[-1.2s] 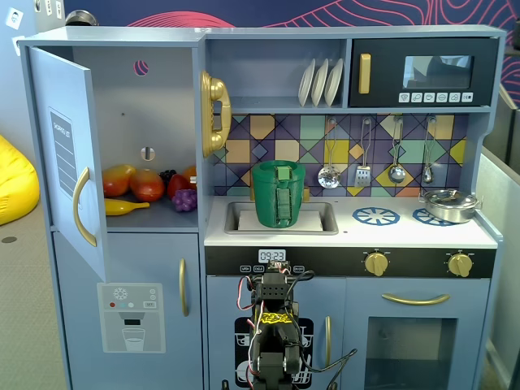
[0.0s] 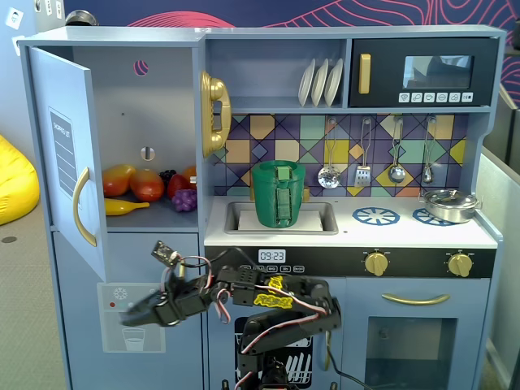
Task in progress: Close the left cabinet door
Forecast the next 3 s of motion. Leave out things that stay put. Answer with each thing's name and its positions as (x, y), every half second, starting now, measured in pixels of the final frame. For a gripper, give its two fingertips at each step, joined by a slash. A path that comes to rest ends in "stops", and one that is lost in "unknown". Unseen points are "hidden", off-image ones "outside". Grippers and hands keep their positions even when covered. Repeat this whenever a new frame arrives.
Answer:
blue cabinet door with shopping list: (70, 158) (70, 158) (89, 150) (108, 142) (116, 138) stops
black robot gripper: (120, 323)/(120, 314) (63, 318)/(66, 306) (91, 278)/(97, 268) (120, 238)/(129, 230) (142, 238)/(152, 232) (224, 273)/(230, 269) (266, 285)/(271, 284)

